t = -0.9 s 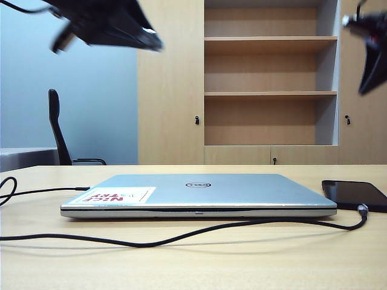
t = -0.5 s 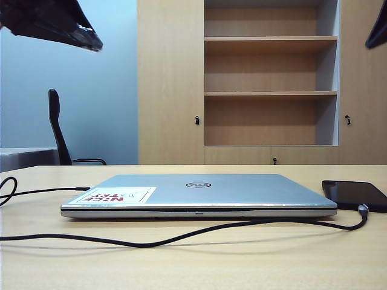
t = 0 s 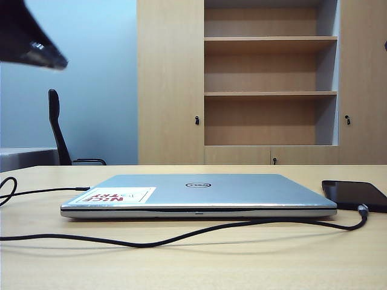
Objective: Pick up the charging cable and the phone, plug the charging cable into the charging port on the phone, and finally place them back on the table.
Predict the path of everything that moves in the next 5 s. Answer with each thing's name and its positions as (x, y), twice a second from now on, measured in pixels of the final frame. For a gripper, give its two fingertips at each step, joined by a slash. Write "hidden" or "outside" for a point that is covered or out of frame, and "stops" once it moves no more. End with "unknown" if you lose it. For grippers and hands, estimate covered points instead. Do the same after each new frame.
robot's left gripper: (65, 61)/(68, 60) (40, 82)/(42, 81) (37, 59)/(39, 58) outside outside outside stops

